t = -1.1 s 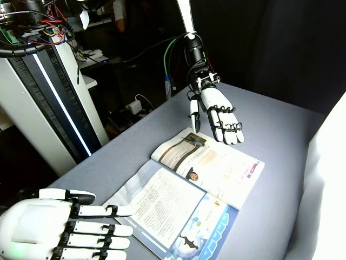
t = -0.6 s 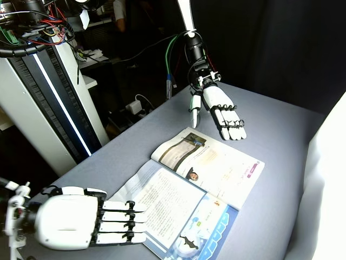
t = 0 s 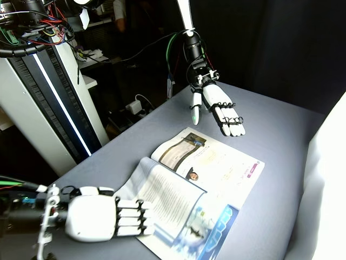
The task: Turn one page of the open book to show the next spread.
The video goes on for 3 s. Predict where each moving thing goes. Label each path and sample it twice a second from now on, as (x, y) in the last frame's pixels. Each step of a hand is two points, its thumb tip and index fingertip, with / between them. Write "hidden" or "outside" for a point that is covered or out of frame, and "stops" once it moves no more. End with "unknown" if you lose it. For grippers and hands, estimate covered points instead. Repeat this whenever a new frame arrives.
printed book page: (177, 207) (193, 188) (210, 172) (210, 168) stops
left robot hand: (114, 192)/(151, 205) (133, 174)/(171, 183) (159, 142)/(193, 138) (159, 112)/(191, 96) (144, 116)/(181, 101) (123, 140)/(165, 136) (60, 147)/(130, 140)
right robot hand: (195, 124)/(228, 135) (195, 126)/(224, 138) (195, 126)/(225, 137) (200, 126)/(223, 140) (201, 118)/(231, 125) (198, 111)/(237, 113) (195, 103)/(237, 100)

